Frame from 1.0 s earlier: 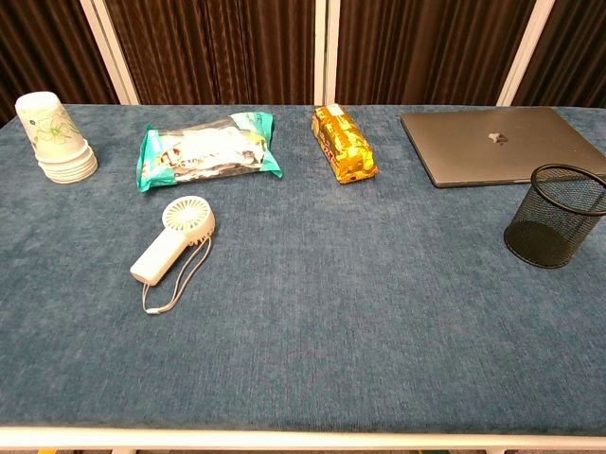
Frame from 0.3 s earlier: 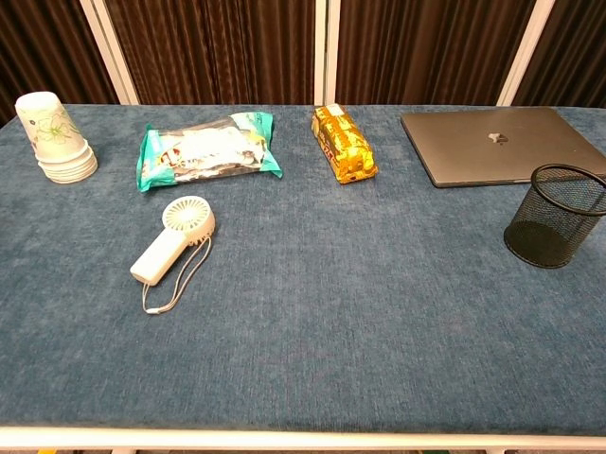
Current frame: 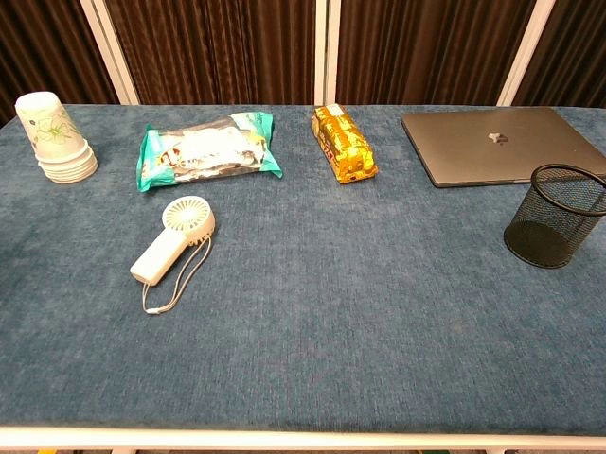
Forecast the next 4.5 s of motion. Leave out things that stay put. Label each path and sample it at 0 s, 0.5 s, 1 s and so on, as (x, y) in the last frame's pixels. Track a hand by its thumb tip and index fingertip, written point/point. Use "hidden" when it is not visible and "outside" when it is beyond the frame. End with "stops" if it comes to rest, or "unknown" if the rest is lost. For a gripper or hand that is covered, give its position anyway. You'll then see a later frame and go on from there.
left robot hand: outside (13, 269)/(133, 212) (75, 261)/(179, 208) (85, 272)/(177, 223) (82, 278)/(173, 229) (82, 280)/(171, 231) (87, 284)/(175, 235) (86, 274)/(173, 227) (64, 230)/(154, 186) outside

